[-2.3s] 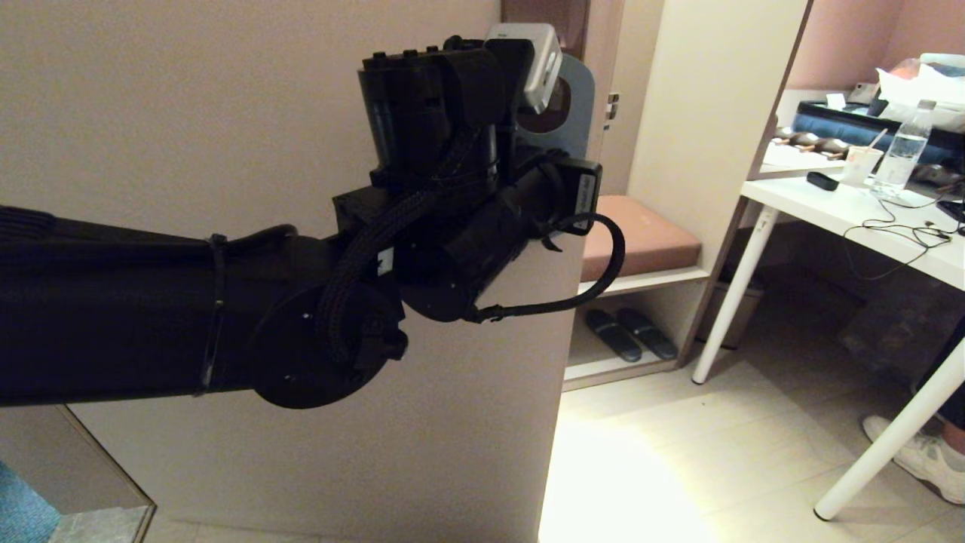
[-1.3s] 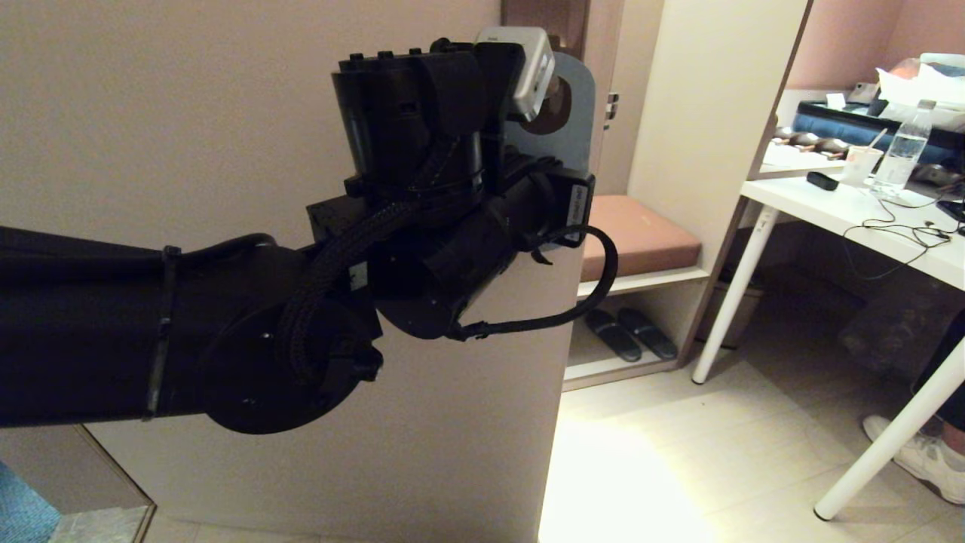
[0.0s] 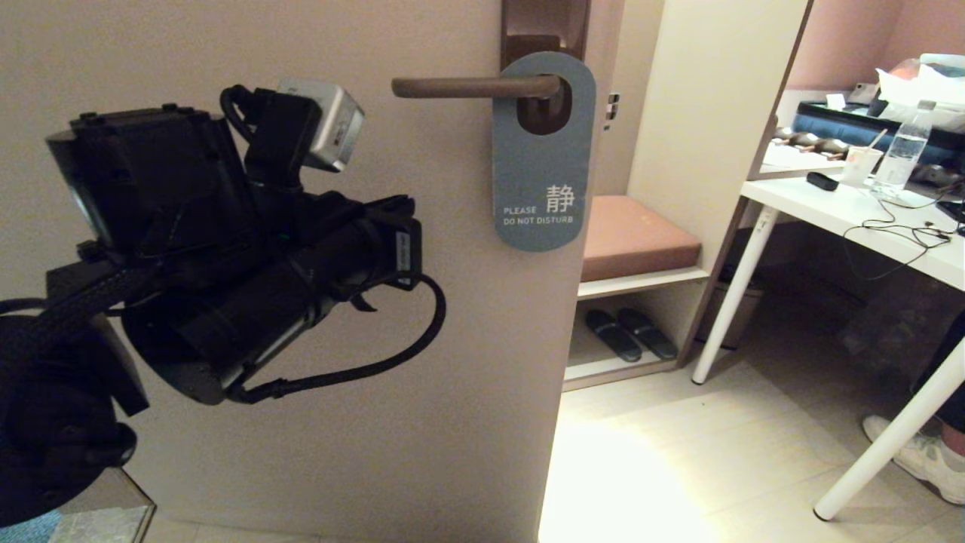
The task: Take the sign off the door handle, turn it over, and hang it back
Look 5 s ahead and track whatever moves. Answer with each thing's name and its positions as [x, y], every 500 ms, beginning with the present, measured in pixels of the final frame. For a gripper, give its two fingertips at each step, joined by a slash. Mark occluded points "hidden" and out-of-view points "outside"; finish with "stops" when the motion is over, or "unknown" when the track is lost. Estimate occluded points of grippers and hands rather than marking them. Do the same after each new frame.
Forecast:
robot's left gripper: [406, 203]/[408, 204] [295, 260]/[297, 261] [193, 389]/[195, 390] [116, 487]/[118, 488] outside outside outside stops

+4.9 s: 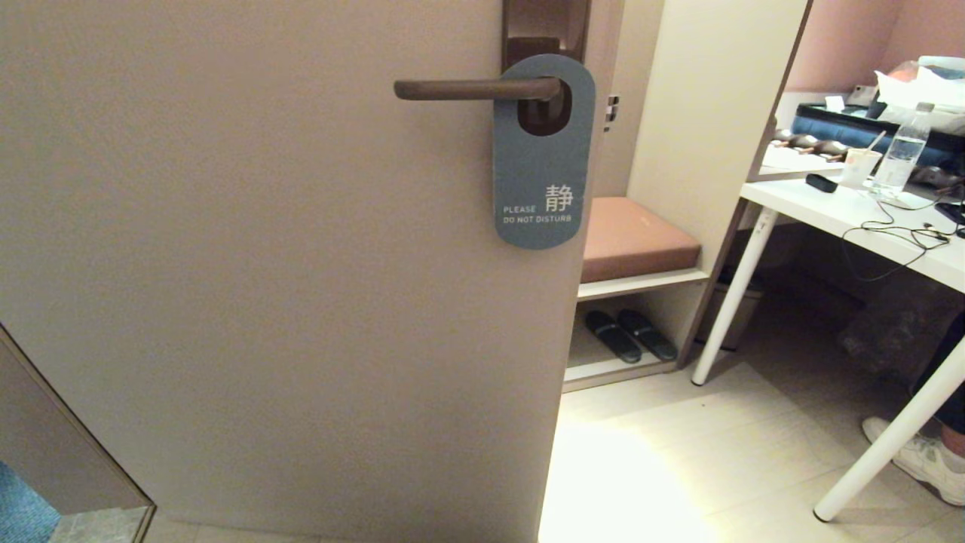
robot's right gripper: outside outside outside outside outside outside outside outside [913, 119]/[912, 118] [796, 200]/[796, 199] [740, 179]/[740, 178]

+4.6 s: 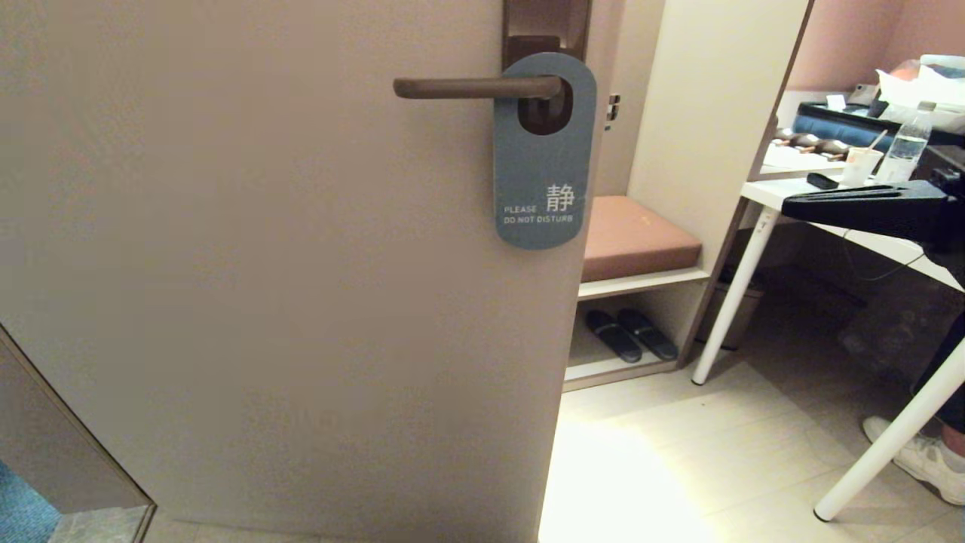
robot's right gripper: [782, 199]/[782, 198] [729, 191]/[730, 184] [679, 228]/[683, 189] [638, 236]/[641, 186] [619, 244]/[623, 192] [601, 243]/[605, 188] [586, 243]/[590, 187] [582, 244]/[586, 188] [576, 244]/[580, 187] [566, 248]/[570, 188] [562, 240]/[565, 178]

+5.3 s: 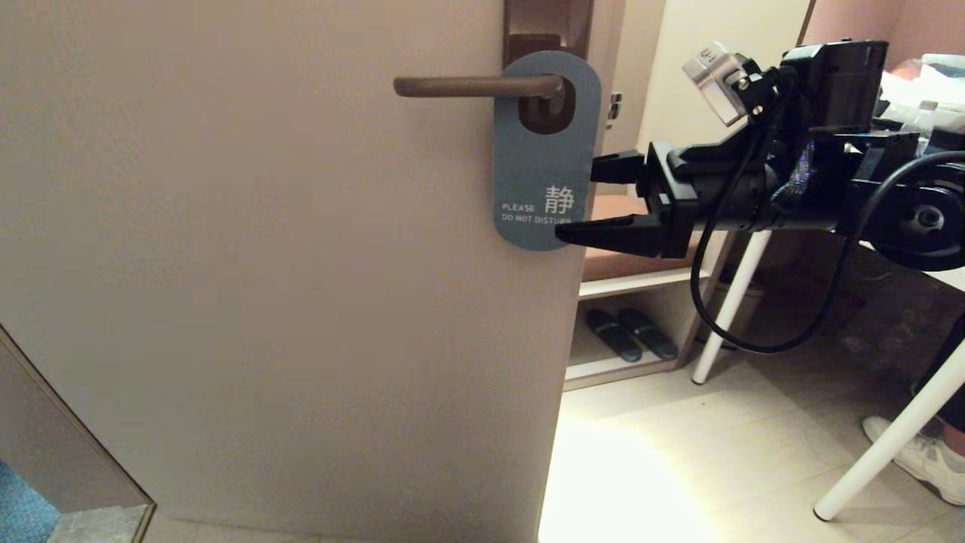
blue do-not-disturb sign: [543, 152] [543, 152] [543, 152] [546, 150] [543, 154] [543, 152] [544, 144] [540, 139] [541, 139] [540, 123] [522, 125]
robot's right gripper: [555, 225]/[561, 166] [546, 220]/[554, 163] [535, 220]/[544, 165] [528, 214]/[536, 169] [532, 190]/[532, 189] [533, 189]/[533, 188] [535, 181]/[535, 180] [533, 173]/[535, 171] [531, 176]/[532, 175] [523, 157]/[525, 156] [509, 151]/[511, 150]

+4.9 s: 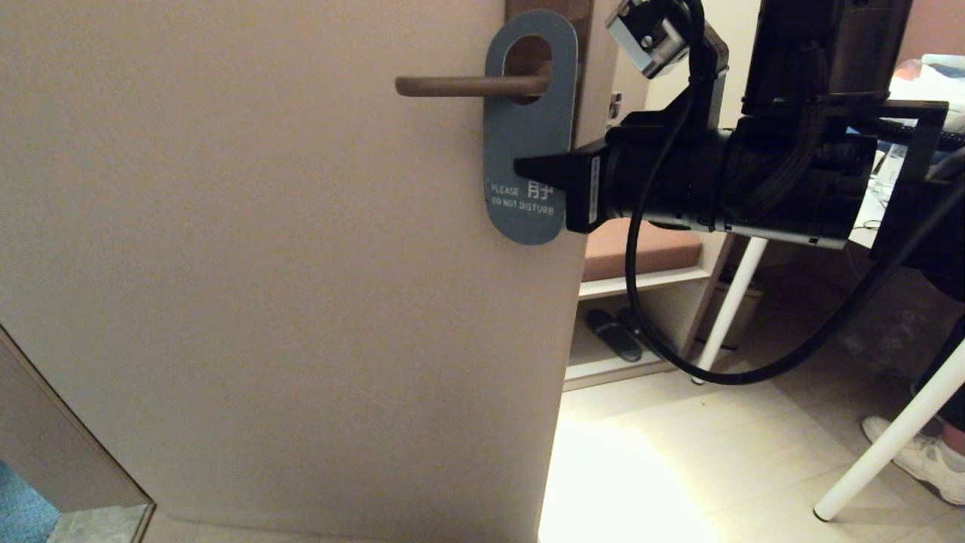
blue do-not-disturb sign: [529, 127] [504, 120] [476, 123] [437, 121] [413, 131] [397, 144] [389, 152] [381, 160] [392, 172] [431, 195] [454, 224]
robot's right gripper: [513, 158]/[515, 157] [494, 142]/[496, 141] [469, 144]/[471, 144] [429, 143]/[431, 143] [411, 150]/[414, 150] [387, 164]/[389, 164] [346, 165]/[349, 165] [347, 177]/[350, 176] [407, 215]/[410, 213] [432, 222]/[434, 220] [465, 261]/[467, 259]

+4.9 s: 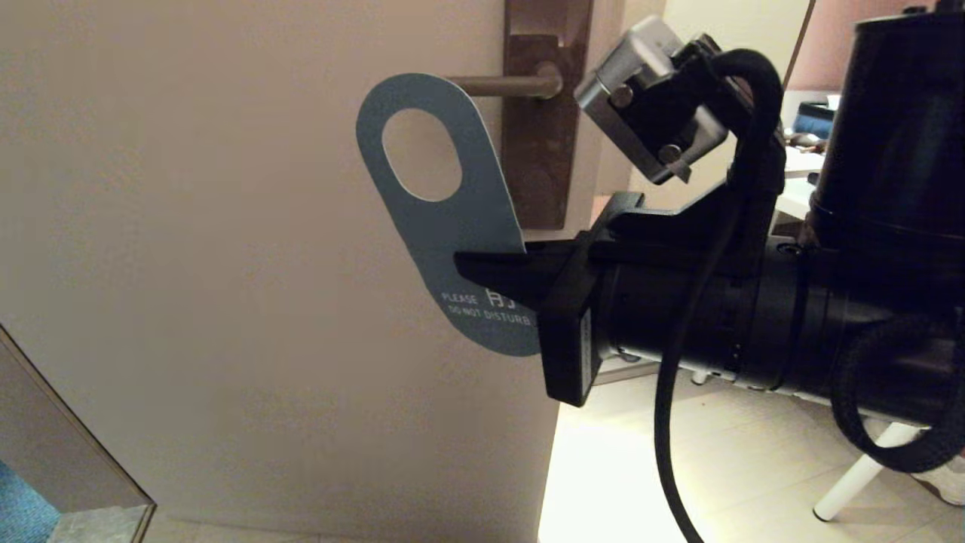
blue do-not-disturb sign: [452, 214] [459, 249] [466, 285] [470, 276] [452, 265] [441, 278] [461, 267] [487, 263] [503, 275] [494, 278] [471, 232]
robot's left gripper: outside outside outside outside outside [158, 506]/[157, 511] [317, 437]/[317, 441] [368, 431]/[369, 434] [385, 347]/[417, 405] [388, 345]/[435, 420] [391, 338]/[442, 421]
robot's right gripper: [453, 250]/[455, 248] [465, 279]/[468, 277] [465, 326]/[467, 323] [469, 330]/[471, 327] [451, 313]/[453, 310] [441, 335]/[442, 332] [460, 317]/[462, 314] [490, 305]/[491, 302] [505, 322]/[506, 319] [503, 335]/[503, 332] [465, 259]/[466, 257]

